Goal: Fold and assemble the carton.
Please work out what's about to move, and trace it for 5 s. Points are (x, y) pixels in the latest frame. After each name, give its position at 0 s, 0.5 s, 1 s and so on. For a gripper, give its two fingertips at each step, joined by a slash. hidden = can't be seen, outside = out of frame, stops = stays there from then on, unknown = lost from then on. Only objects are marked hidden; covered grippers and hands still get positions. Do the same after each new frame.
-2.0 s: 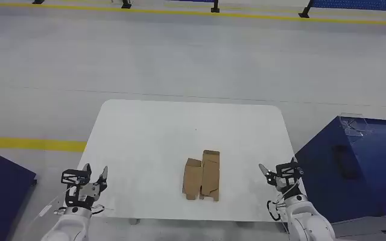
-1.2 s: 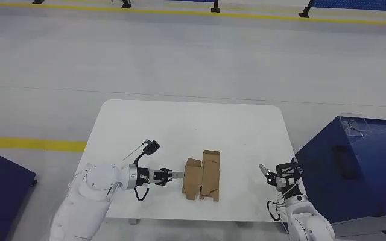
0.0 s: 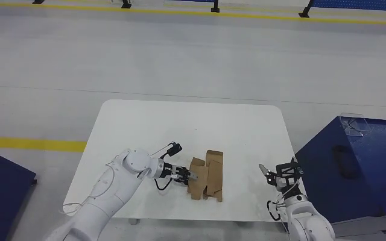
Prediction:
brown cardboard carton: (206, 177) (206, 175) (206, 173) (206, 171) (208, 167) (218, 169) (218, 169) (224, 166) (227, 148) (238, 145) (239, 122)
robot's left gripper: (192, 179)/(199, 177) (196, 172)/(196, 172) (186, 171)/(186, 171) (186, 171)/(186, 171) (187, 169)/(187, 169) (198, 171)/(198, 171) (197, 171)/(197, 170) (163, 164)/(155, 153) stops
robot's right gripper: (257, 165)/(293, 159) (257, 165)/(293, 159) (257, 165)/(293, 159) (256, 165)/(290, 157) (257, 166)/(255, 164) (234, 167)/(228, 173) (232, 168)/(232, 168) (237, 165)/(237, 165) (245, 152)/(244, 151) (260, 154)/(259, 154) (242, 134)/(242, 135)

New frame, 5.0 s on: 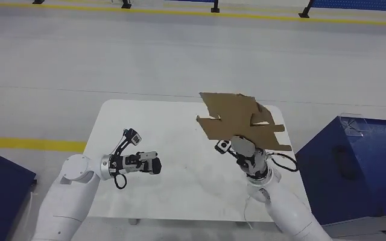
brown cardboard carton: (239, 122) (223, 131) (206, 140) (201, 143) (238, 125) (258, 117) (206, 157) (238, 139) (207, 145) (185, 161) (196, 159)
robot's right gripper: (242, 134)/(242, 135) (224, 139)/(224, 139) (231, 140)/(230, 140) (205, 160)/(205, 160) (211, 153)/(211, 152) (249, 126)/(250, 125) (216, 159)/(217, 159) (243, 137)/(244, 136) (215, 161)/(215, 160) (207, 171)/(207, 170) (210, 169)/(209, 169)

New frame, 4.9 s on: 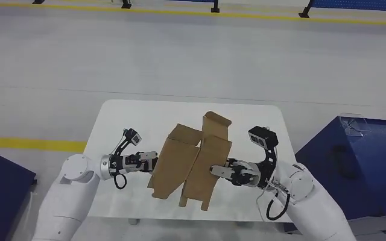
brown cardboard carton: (191, 161) (225, 141) (227, 146) (225, 138) (208, 150) (192, 180) (188, 181) (186, 180) (187, 183) (191, 191) (190, 192)
robot's left gripper: (163, 165)/(155, 153) (163, 165)/(155, 153) (163, 165)/(155, 153) (163, 165)/(155, 153) (163, 165)/(155, 153) (172, 177)/(173, 162) (180, 180)/(181, 176) (178, 180)/(178, 180) (178, 181)/(178, 180) (182, 196)/(182, 196) (181, 194)/(180, 194)
robot's right gripper: (210, 169)/(209, 169) (253, 138)/(252, 138) (231, 165)/(231, 166) (235, 147)/(235, 147) (221, 153)/(221, 153) (205, 181)/(205, 181) (201, 180)/(201, 180) (205, 177)/(203, 182) (208, 174)/(205, 184) (217, 152)/(205, 174) (201, 166)/(201, 167)

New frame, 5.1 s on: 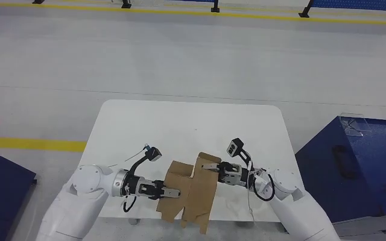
brown cardboard carton: (190, 192) (215, 158) (214, 162) (214, 166) (215, 171) (216, 168) (215, 161) (216, 151) (216, 147) (211, 147) (206, 146)
robot's left gripper: (181, 193)/(180, 194) (169, 167)/(165, 182) (175, 160)/(196, 195) (194, 176)/(209, 221) (206, 186)/(218, 234) (205, 184)/(218, 230) (196, 179)/(209, 221) (185, 162)/(203, 204) (168, 151)/(192, 189) (157, 141)/(195, 170) (168, 139)/(207, 171)
robot's right gripper: (201, 166)/(201, 166) (224, 142)/(224, 142) (219, 151)/(219, 151) (219, 146)/(218, 146) (206, 156)/(206, 156) (209, 150)/(209, 150) (218, 138)/(218, 138) (225, 126)/(224, 126) (223, 127)/(223, 127) (214, 135)/(214, 136) (214, 138)/(213, 138)

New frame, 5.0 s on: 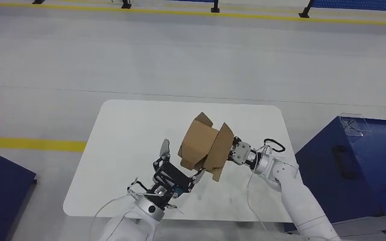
brown cardboard carton: (206, 146) (220, 141) (231, 139) (230, 146) (229, 152) (228, 147) (227, 143) (226, 140) (225, 142) (224, 144) (224, 146)
robot's left gripper: (168, 139)/(207, 171) (162, 141)/(205, 174) (182, 152)/(216, 197) (188, 150)/(218, 196) (214, 169)/(234, 224) (212, 160)/(236, 212) (189, 144)/(221, 190) (172, 136)/(212, 173) (172, 133)/(212, 168) (179, 137)/(220, 178) (181, 135)/(221, 171)
robot's right gripper: (214, 138)/(213, 138) (218, 134)/(217, 135) (247, 114)/(246, 114) (235, 122)/(234, 123) (231, 125)/(231, 125) (223, 125)/(223, 125) (222, 125)/(221, 125) (228, 126)/(228, 126) (232, 124)/(232, 125) (228, 126)/(228, 126) (230, 128)/(230, 128)

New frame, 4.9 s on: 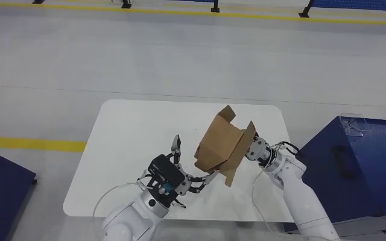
brown cardboard carton: (224, 146) (223, 148) (223, 150) (225, 152) (230, 155) (228, 156) (230, 154) (234, 150) (238, 150) (236, 155) (237, 158)
robot's left gripper: (181, 135)/(222, 172) (179, 135)/(218, 170) (178, 134)/(219, 169) (171, 134)/(215, 170) (187, 138)/(224, 173) (192, 144)/(230, 182) (202, 150)/(236, 186) (189, 146)/(228, 181) (187, 142)/(225, 177) (184, 140)/(224, 173) (193, 137)/(231, 170)
robot's right gripper: (229, 128)/(229, 128) (232, 127)/(232, 127) (228, 131)/(227, 132) (224, 134)/(224, 134) (225, 133)/(224, 133) (222, 130)/(222, 130) (222, 131)/(221, 132) (228, 126)/(228, 126) (228, 129)/(228, 129) (227, 132)/(227, 132) (225, 135)/(225, 136)

